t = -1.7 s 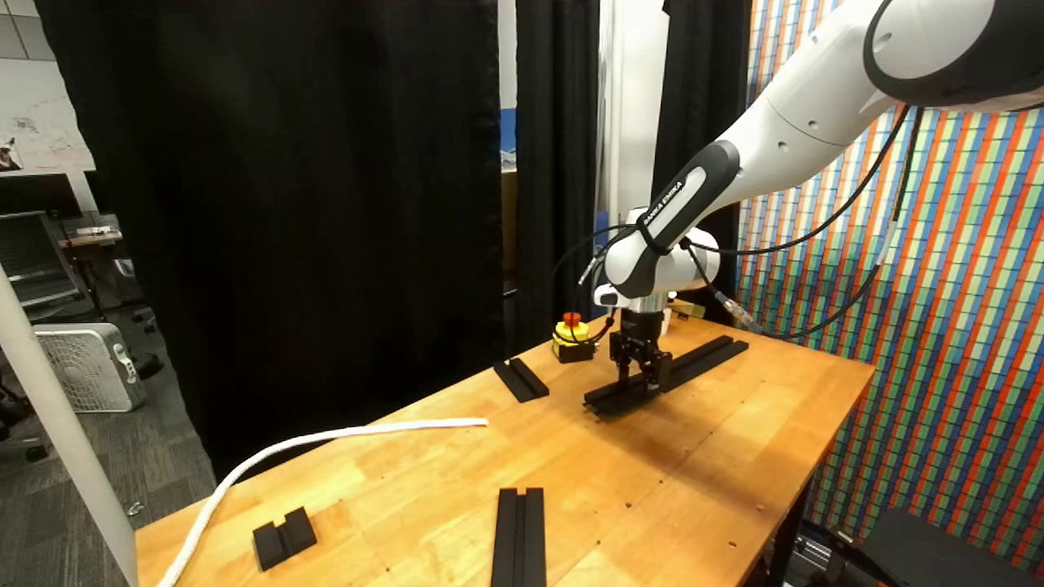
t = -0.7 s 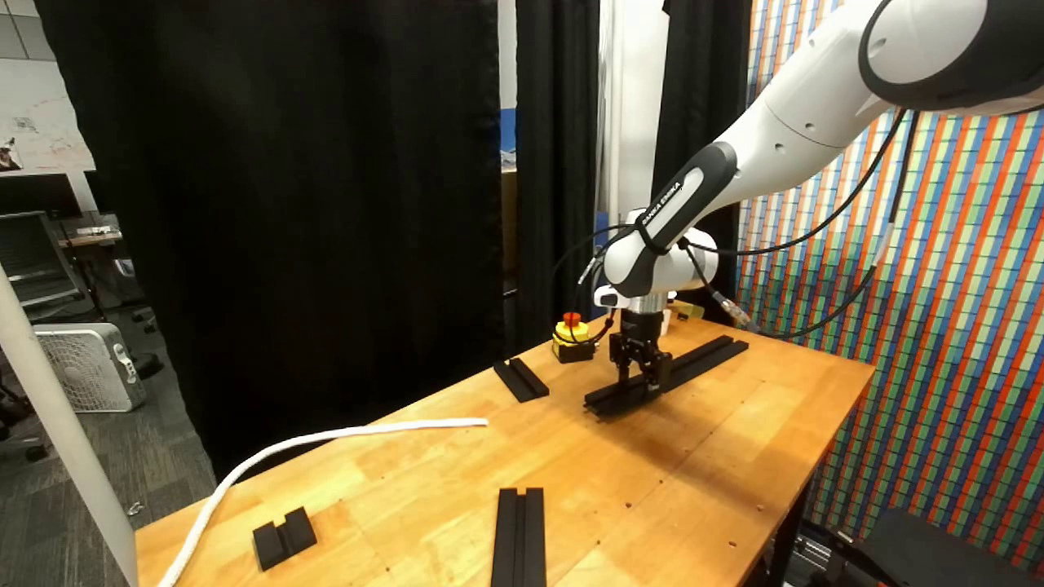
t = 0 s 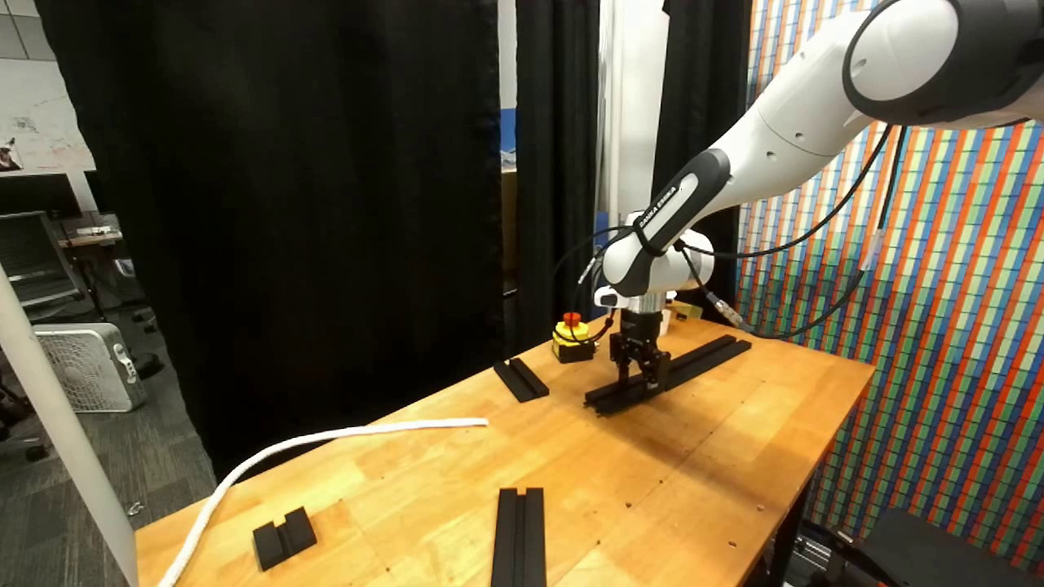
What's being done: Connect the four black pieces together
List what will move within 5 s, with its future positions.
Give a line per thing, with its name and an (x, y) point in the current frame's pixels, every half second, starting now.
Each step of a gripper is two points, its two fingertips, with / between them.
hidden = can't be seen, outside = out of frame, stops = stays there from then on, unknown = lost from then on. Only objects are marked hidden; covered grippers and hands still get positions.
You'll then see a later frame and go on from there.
long black grooved rail: (703, 359) (710, 357) (715, 355) (717, 355) (718, 355) (720, 355) (720, 355) (721, 354) (725, 354) stops
black grooved rail with pegs: (630, 390) (636, 387) (642, 386) (647, 386) (650, 386) (651, 386) (653, 386) (654, 386) (658, 386) (663, 386) (668, 388)
gripper: (626, 385)/(649, 398) (632, 383)/(654, 395) (638, 382)/(662, 394) (640, 383)/(666, 394) (645, 383)/(670, 394) (646, 383)/(671, 394) (647, 382)/(673, 393) (649, 382)/(674, 393) (652, 382)/(677, 394) (656, 382)/(688, 397) (657, 381)/(692, 398)

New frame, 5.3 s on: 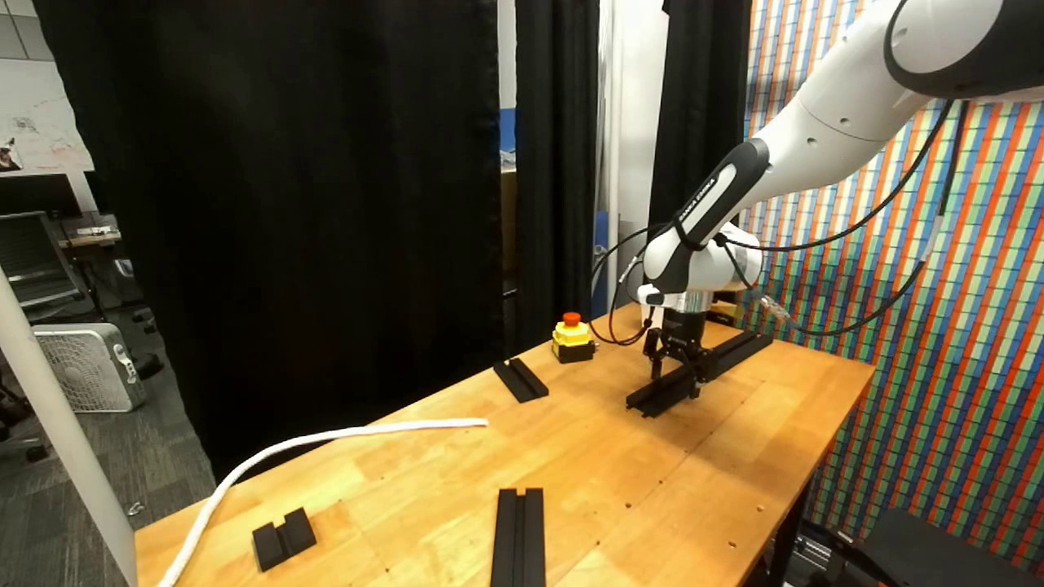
gripper: (658, 380)/(695, 397) (635, 390)/(674, 409) (585, 423)/(630, 447) (550, 455)/(605, 477) (524, 490)/(588, 509) (505, 505)/(572, 524) (491, 517)/(556, 540) (471, 532)/(537, 555) (471, 535)/(538, 552) (476, 529)/(542, 545) (480, 524)/(546, 540)

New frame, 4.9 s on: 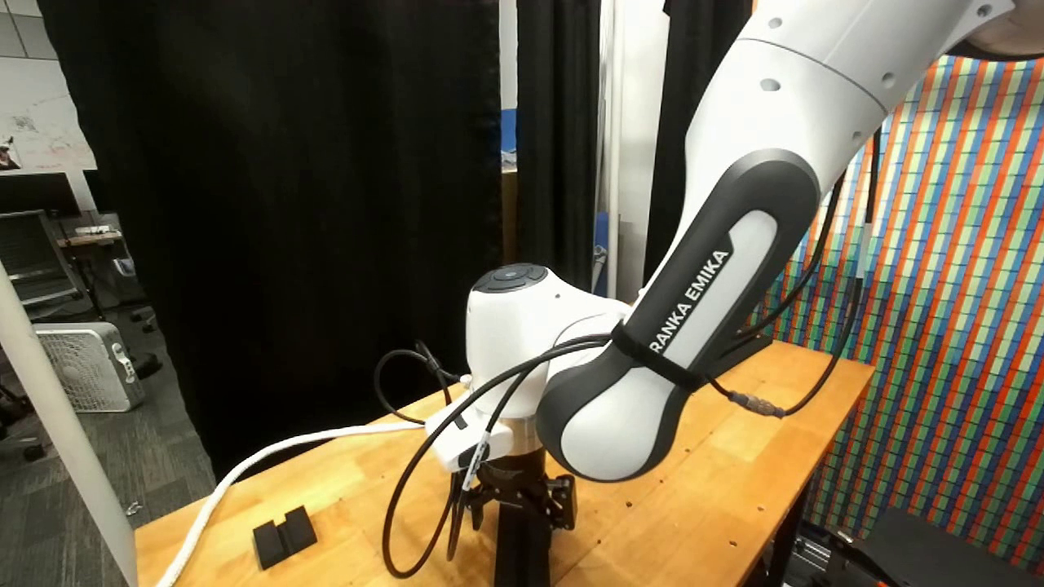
black grooved rail with pegs: (519, 541) (519, 541) (519, 541) (519, 541) (519, 541) (519, 541) (516, 547) (519, 532) (546, 489) (575, 454) (592, 435)
gripper: (479, 524)/(545, 539) (494, 526)/(559, 540) (499, 525)/(564, 538) (498, 527)/(563, 538) (496, 529)/(562, 539) (489, 537)/(556, 546) (488, 548)/(546, 555) (491, 540)/(541, 548) (525, 488)/(568, 500) (555, 447)/(591, 461) (573, 431)/(604, 447)

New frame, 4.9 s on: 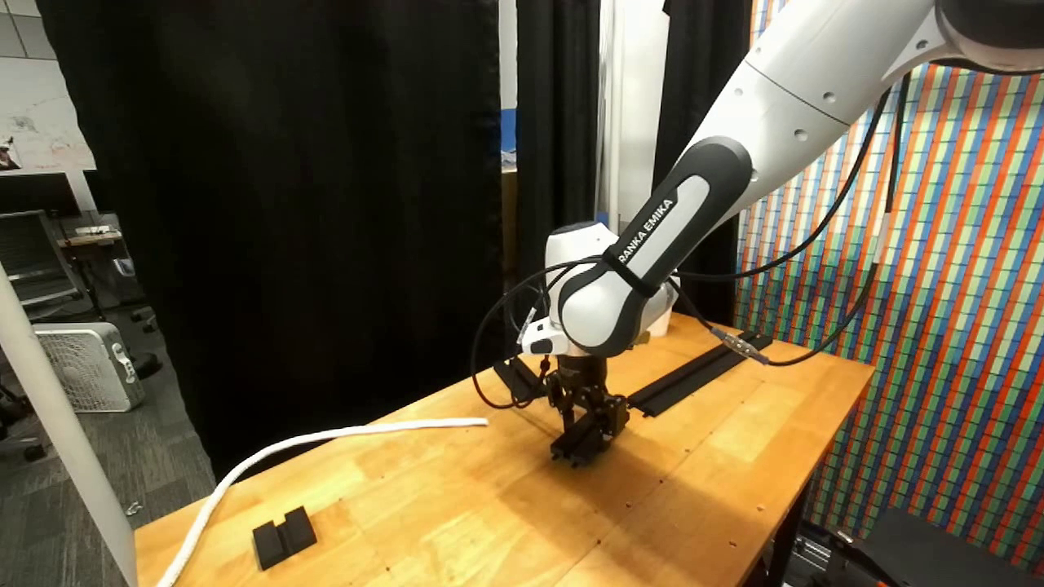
black grooved rail with pegs: (590, 435) (599, 429) (607, 423) stops
gripper: (571, 432)/(603, 448) (576, 427)/(606, 444) (588, 421)/(616, 438) stops

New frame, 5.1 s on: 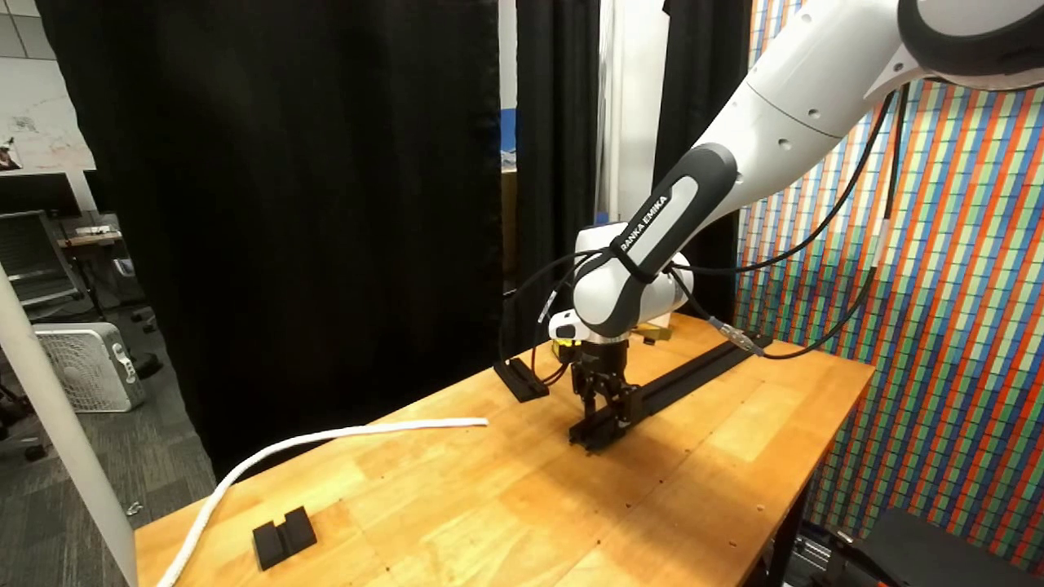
black grooved rail with pegs: (670, 388) (671, 387) (672, 386) (674, 386) (676, 385) (677, 385) (679, 384) (680, 383) (684, 383) (689, 383) (693, 383)
black grooved rail with pegs: (610, 421) (612, 418) (614, 416) (616, 415) (618, 415) (620, 414) (622, 414) (624, 414) (628, 415) (632, 417) (636, 418)
gripper: (592, 420)/(620, 436) (595, 416)/(621, 432) (598, 412)/(623, 428) (601, 410)/(626, 427) (605, 412)/(629, 428) (605, 412)/(629, 429) (604, 411)/(627, 429) (607, 411)/(630, 431) (614, 413)/(638, 433) (616, 415)/(642, 435) (621, 416)/(648, 436)

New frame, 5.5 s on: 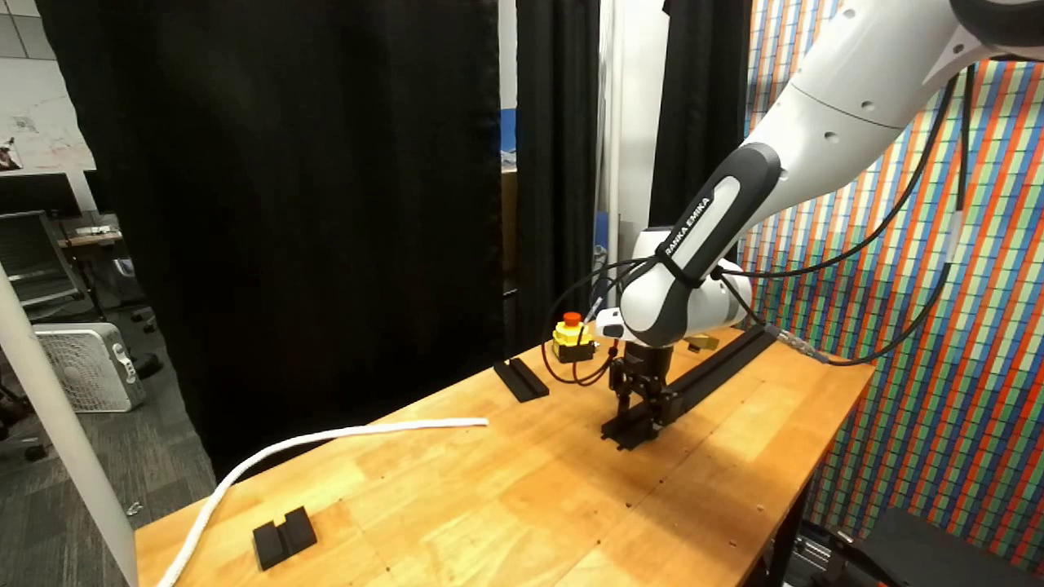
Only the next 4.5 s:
black grooved rail with pegs: (641, 419) (644, 419) (647, 419) (652, 421) (655, 421) (659, 424) stops
gripper: (624, 417)/(651, 437) (626, 417)/(654, 436) (629, 417)/(658, 436) (635, 418)/(664, 437) (639, 418)/(668, 438) (643, 418)/(680, 444) (648, 419)/(684, 445) (646, 404)/(680, 432) (654, 358)/(671, 389) (720, 304)/(720, 330)

